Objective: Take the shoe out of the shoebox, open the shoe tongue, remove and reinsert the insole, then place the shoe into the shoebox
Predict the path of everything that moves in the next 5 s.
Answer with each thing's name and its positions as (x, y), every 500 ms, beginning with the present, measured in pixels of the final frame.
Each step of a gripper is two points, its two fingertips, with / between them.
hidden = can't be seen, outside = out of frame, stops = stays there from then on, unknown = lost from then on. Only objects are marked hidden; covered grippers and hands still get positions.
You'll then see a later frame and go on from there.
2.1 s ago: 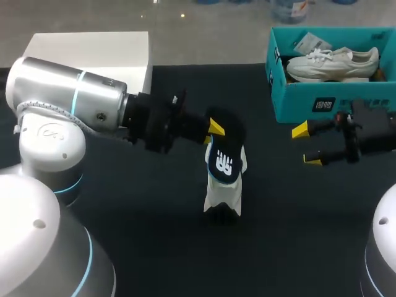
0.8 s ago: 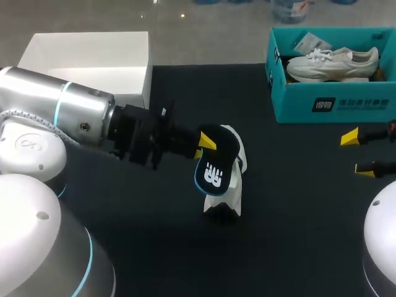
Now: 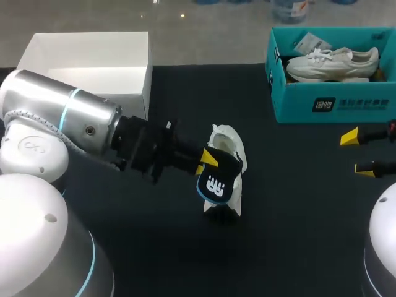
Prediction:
black insole with blue edge: (220, 174) (223, 177) (227, 178) (231, 176) (235, 172) (229, 171) (226, 173) (232, 173) (231, 174) (231, 177) (228, 181)
robot's left gripper: (216, 165)/(215, 168) (223, 171)/(221, 174) (223, 173)/(222, 176) (227, 168)/(226, 171) (231, 168)/(230, 170) (222, 161)/(221, 163) (221, 171)/(220, 173) (227, 164)/(226, 167) (223, 167)/(222, 170) (228, 167)/(227, 170) (225, 175)/(225, 178)

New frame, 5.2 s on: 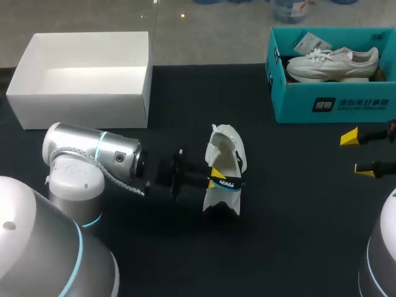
black insole with blue edge: (227, 183) (228, 180) (230, 177) (230, 177) (229, 175) (227, 174) (226, 171) (225, 167) (225, 164) stops
robot's left gripper: (225, 180)/(225, 182) (225, 177)/(224, 180) (227, 173)/(227, 175) (227, 173)/(227, 175) (224, 169)/(224, 172) (225, 166)/(224, 172) (225, 164)/(222, 177) (222, 169)/(222, 170) (221, 166)/(221, 168) (223, 164)/(221, 174) (221, 173)/(221, 174)

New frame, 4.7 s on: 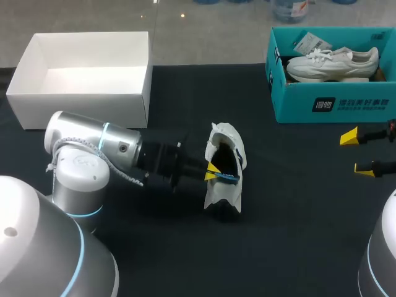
robot's left gripper: (220, 174)/(219, 176) (224, 170)/(223, 172) (227, 164)/(226, 172) (224, 173)/(223, 175) (225, 175)/(224, 176) (221, 164)/(219, 175) (223, 178)/(223, 179) (222, 161)/(217, 176) (223, 162)/(223, 162) (217, 160)/(216, 161) (218, 162)/(217, 162)

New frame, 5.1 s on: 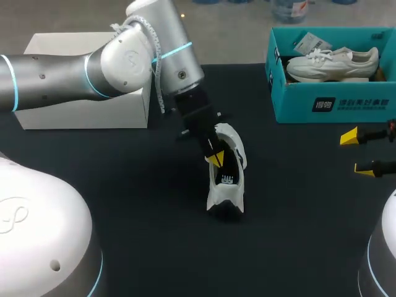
robot's left gripper: (220, 165)/(220, 166) (225, 177)/(225, 177) (224, 188)/(224, 188) (224, 196)/(224, 197) (228, 195)/(228, 195) (231, 197)/(231, 197) (228, 172)/(228, 172) (230, 165)/(230, 165) (231, 157)/(221, 158) (241, 152)/(211, 155) (242, 138)/(218, 142)

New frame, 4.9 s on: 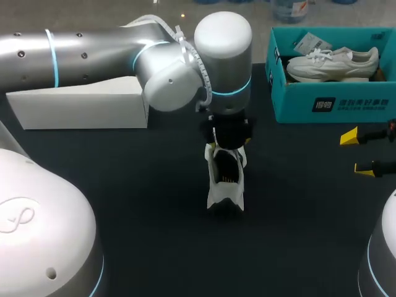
robot's left gripper: (243, 142)/(215, 146) (226, 136)/(221, 137) (222, 148)/(222, 148) (222, 151)/(221, 151) (227, 145)/(227, 145) (221, 151)/(221, 151) (225, 154)/(225, 155) (225, 165)/(223, 181) (226, 168)/(225, 195) (228, 182)/(227, 205) (230, 186)/(229, 211)

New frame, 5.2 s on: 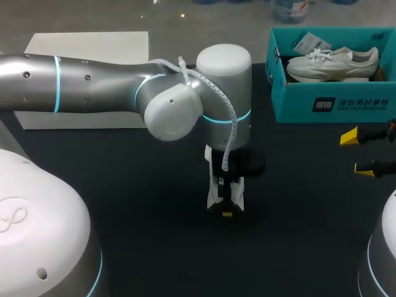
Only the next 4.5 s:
white and black sneaker: (226, 171) (226, 171) (226, 165) (227, 151) (229, 119) (223, 102) (211, 85) (168, 55) (121, 35) (90, 24)
robot's left gripper: (229, 190)/(228, 214) (227, 201)/(227, 213) (227, 206)/(227, 210) (229, 187)/(229, 192) (227, 151)/(226, 155) (223, 142)/(222, 146) (202, 121)/(201, 125) (156, 89)/(154, 93) (103, 64)/(101, 68) (68, 52)/(66, 55)

